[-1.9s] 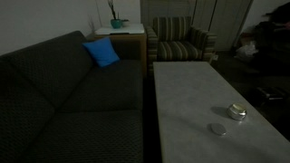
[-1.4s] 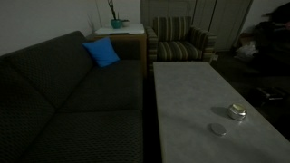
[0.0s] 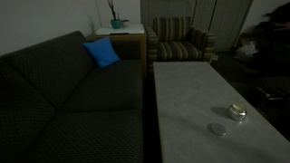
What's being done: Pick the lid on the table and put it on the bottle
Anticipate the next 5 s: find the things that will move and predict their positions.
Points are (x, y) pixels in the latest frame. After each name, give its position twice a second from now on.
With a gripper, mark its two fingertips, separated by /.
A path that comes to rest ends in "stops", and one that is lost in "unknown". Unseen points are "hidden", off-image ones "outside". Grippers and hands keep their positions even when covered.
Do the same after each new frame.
gripper: outside outside outside outside outside outside outside outside outside outside (242, 87)/(247, 97)

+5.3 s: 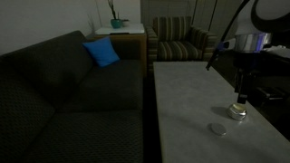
gripper: (237, 92)/(241, 102) (240, 108)/(239, 116) (241, 126)/(236, 135) (231, 122)/(223, 130) (230, 129)/(219, 135) (231, 134)/(219, 140) (229, 130)/(216, 134) (227, 128)/(215, 132) (227, 129)/(214, 133) stops

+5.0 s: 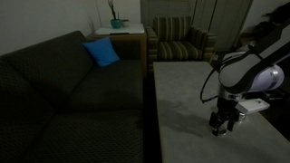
gripper: (228, 130)/(216, 135) (228, 130)/(215, 135) (228, 128)/(214, 133) (227, 129)/(212, 134) (228, 125)/(213, 129) (224, 126)/(209, 128) (230, 130)/(212, 131) (231, 131)/(213, 131) (227, 125)/(209, 124) (226, 123)/(207, 121) (231, 125)/(212, 122)

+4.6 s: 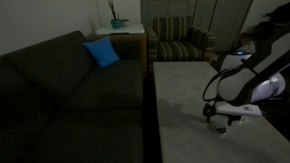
round silver lid: (218, 129) (218, 129) (218, 129) (219, 130) (220, 130) (220, 124) (220, 119) (219, 113) (218, 111) (221, 111) (224, 111)
gripper: (228, 124)/(208, 122) (231, 125)/(211, 122) (229, 127)/(209, 124) (232, 131)/(211, 128) (227, 131)/(212, 129) (226, 130)/(212, 128) (226, 121)/(212, 119) (225, 115)/(211, 113) (224, 113)/(211, 111) (229, 112)/(214, 111) (232, 113)/(217, 112)

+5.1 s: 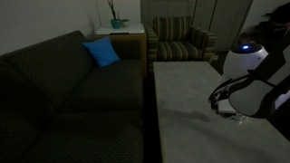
round silver lid: (224, 110) (230, 107) (238, 103) (253, 94) (258, 91) (258, 90) (256, 87) (256, 83) (254, 90) (247, 98) (241, 104)
gripper: (232, 113)/(217, 112) (235, 112)/(220, 112) (249, 104)/(232, 103) (262, 91)/(245, 92) (265, 88)/(248, 89) (265, 88)/(248, 89) (261, 84)/(246, 86) (261, 78)/(250, 82) (260, 87)/(248, 90) (253, 100)/(240, 102) (248, 103)/(235, 104)

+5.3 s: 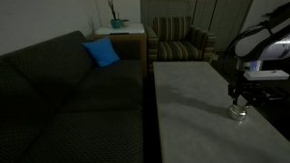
round silver lid: (242, 105) (242, 105) (241, 102) (236, 99) (236, 99) (237, 101) (237, 103) (242, 107) (245, 109) (246, 110) (248, 111)
shiny silver jar: (237, 112) (237, 112) (237, 112) (237, 112) (237, 112) (238, 112) (238, 112) (241, 115) (243, 116) (244, 117) (246, 118)
gripper: (249, 104)/(236, 104) (249, 104)/(236, 105) (249, 102)/(235, 103) (243, 101)/(229, 100) (242, 106)/(228, 104) (242, 106)/(228, 103) (243, 106)/(229, 103) (250, 110)/(234, 106) (253, 112)/(237, 108) (253, 112)/(238, 107) (256, 114)/(240, 109)

